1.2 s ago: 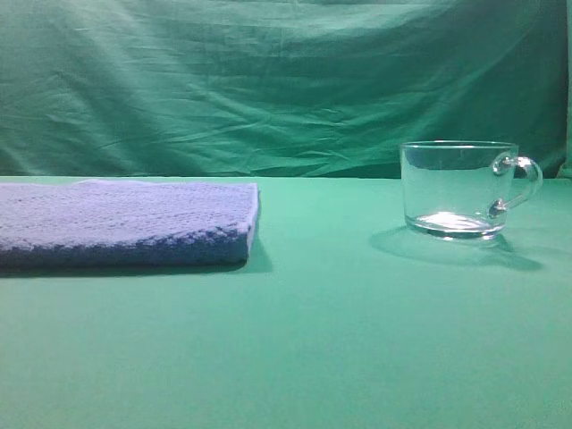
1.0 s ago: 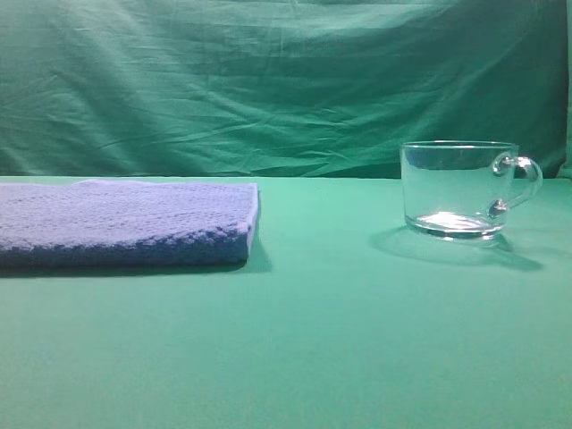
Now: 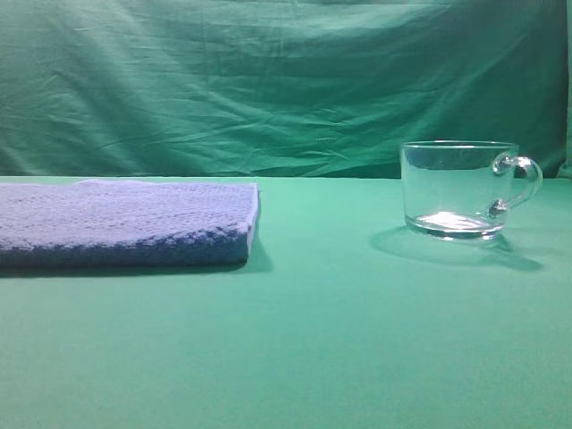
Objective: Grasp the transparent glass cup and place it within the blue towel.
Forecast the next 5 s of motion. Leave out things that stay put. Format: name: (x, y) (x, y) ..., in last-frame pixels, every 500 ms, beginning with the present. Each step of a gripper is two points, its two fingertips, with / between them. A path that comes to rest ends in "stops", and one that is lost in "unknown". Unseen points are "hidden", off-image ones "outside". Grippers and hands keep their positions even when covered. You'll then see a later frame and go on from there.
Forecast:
transparent glass cup: (464, 189) (464, 189) (464, 189) (464, 189) (464, 189) (464, 189) (453, 187) (406, 142) (272, 81) (65, 105) (46, 167)
black robot gripper: outside outside outside outside outside (499, 160)/(567, 156) (487, 194)/(539, 191) (451, 155)/(470, 155) (309, 92)/(328, 93) (100, 122)/(121, 121) (58, 175)/(112, 163)

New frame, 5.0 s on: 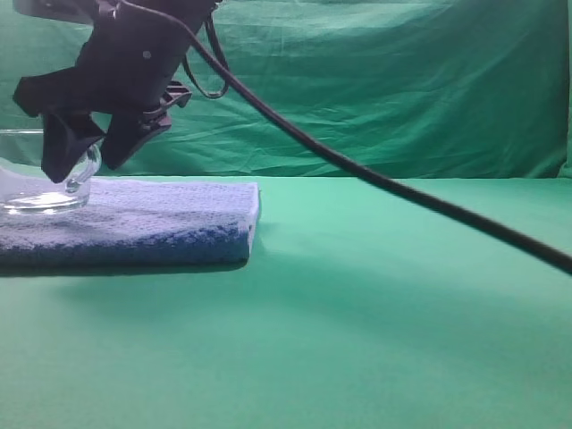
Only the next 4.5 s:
black robot gripper: (55, 179)/(112, 166) (66, 87)/(126, 95) outside outside outside outside outside outside outside outside

